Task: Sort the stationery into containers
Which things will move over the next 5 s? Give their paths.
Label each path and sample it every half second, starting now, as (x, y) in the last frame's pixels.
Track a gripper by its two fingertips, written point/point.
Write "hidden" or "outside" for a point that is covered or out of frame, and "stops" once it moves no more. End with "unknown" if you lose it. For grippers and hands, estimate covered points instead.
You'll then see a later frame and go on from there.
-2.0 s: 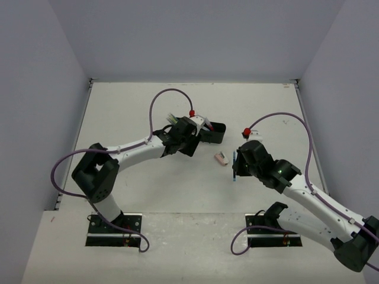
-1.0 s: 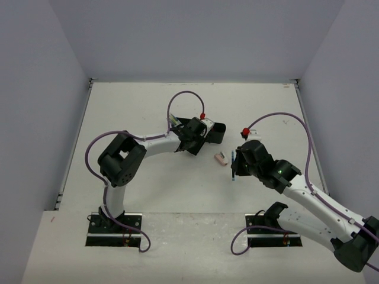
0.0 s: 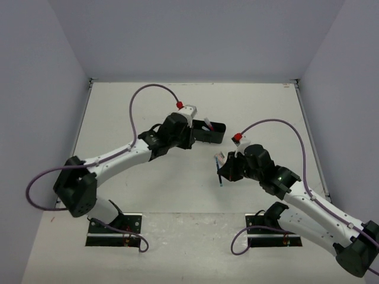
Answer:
blue pen: (219, 171) (188, 164) (186, 159) (186, 158) (186, 156) (185, 154) (184, 150) (182, 146) (187, 143) (190, 142) (189, 148)
clear pen cap: (194, 140) (186, 136) (182, 133) (184, 133) (184, 133) (183, 133) (181, 132) (180, 130) (185, 127) (189, 127) (188, 133)
robot's left gripper: (192, 140)/(194, 141) (185, 134)/(186, 134) (181, 130)/(182, 130) (182, 130)/(183, 130) (182, 130)/(183, 130) (181, 130)/(182, 130) (180, 129)/(181, 129) (180, 127)/(181, 127) (184, 128)/(186, 129) (190, 136)/(192, 137) (196, 143)/(196, 144)
robot's right gripper: (219, 172)/(219, 171) (188, 165)/(188, 165) (185, 159)/(186, 158) (185, 158)/(186, 158) (185, 157)/(186, 156) (184, 154)/(185, 154) (184, 150)/(184, 150) (182, 146)/(183, 146) (188, 146)/(188, 146) (190, 145)/(190, 144) (186, 154)/(188, 148)

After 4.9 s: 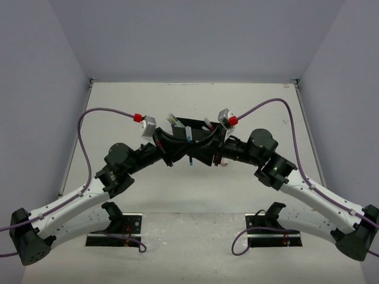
blue pen: (189, 148) (189, 150) (196, 154) (196, 158) (198, 161) (201, 157) (202, 154) (203, 156) (204, 148) (202, 154) (203, 156)
clear pen cap: (188, 133) (187, 134) (194, 139) hidden hidden hidden hidden (201, 142) (205, 133) (201, 139) (202, 142)
robot's left gripper: (196, 142)/(196, 143) (192, 137)/(197, 148) (185, 131)/(193, 154) (198, 132)/(201, 145) (200, 144)/(200, 146) (203, 137)/(203, 138) (206, 133)/(206, 133) (209, 132)/(210, 133) (207, 133)/(214, 143) (195, 125)/(204, 144) (205, 129)/(208, 136)
robot's right gripper: (188, 152)/(189, 147) (182, 157)/(182, 156) (189, 161)/(189, 160) (190, 170)/(190, 169) (192, 170)/(192, 169) (195, 163)/(196, 162) (198, 158)/(198, 157) (197, 161)/(197, 160) (196, 154)/(197, 152) (194, 162)/(194, 160) (196, 164)/(196, 163)

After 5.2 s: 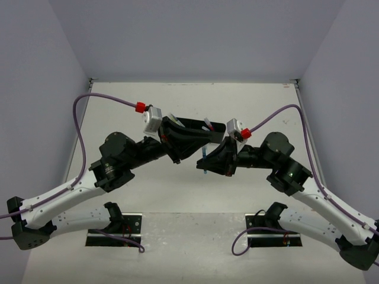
blue pen: (204, 157) (205, 157) (201, 154) (203, 139) (213, 122) (218, 118) (216, 122) (214, 126) (214, 127) hidden hidden
clear pen cap: (203, 143) (204, 143) hidden (207, 117) (214, 109) (216, 108) (213, 114) (211, 120) stops
robot's left gripper: (208, 134)/(210, 138) (211, 139)/(211, 140) (203, 137)/(203, 137) (200, 125)/(212, 141) (163, 114)/(183, 119) (160, 129)/(178, 138) (162, 130)/(180, 141) (163, 136)/(184, 143) (160, 148)/(182, 154) (162, 151)/(182, 159) (160, 151)/(180, 159)
robot's right gripper: (197, 164)/(197, 163) (199, 162)/(199, 161) (194, 161)/(195, 160) (194, 144)/(194, 143) (213, 123)/(214, 122) (213, 121)/(214, 121) (211, 122)/(215, 120) (219, 121)/(226, 119) (217, 158)/(235, 152) (216, 164)/(230, 157) (216, 164)/(222, 161)

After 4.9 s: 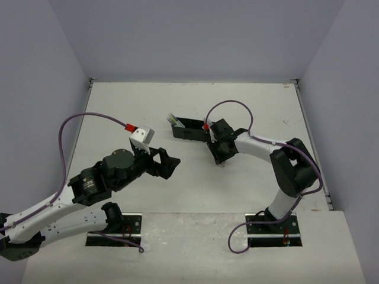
pink mini stapler: (221, 160) (202, 156) (200, 157) (199, 143) (199, 128) (198, 123) (197, 125) (198, 121) (197, 120) (199, 126) (200, 129)
robot's left gripper: (160, 151)/(179, 159) (174, 154)/(192, 157) (190, 152)/(200, 153) (199, 148)/(202, 148) (194, 114)/(197, 114) (195, 108)/(198, 110) (202, 123)/(203, 125) (201, 117)/(202, 120) (200, 113)/(201, 115) (199, 113)/(202, 120) (173, 88)/(189, 97)
robot's right gripper: (217, 163)/(223, 160) (198, 161)/(203, 156) (194, 162)/(197, 156) (191, 161)/(204, 148) (218, 151)/(238, 147) (226, 155)/(246, 151) (225, 159)/(243, 153) (223, 161)/(242, 155) (223, 161)/(241, 155) (222, 162)/(241, 155) (227, 158)/(247, 154)

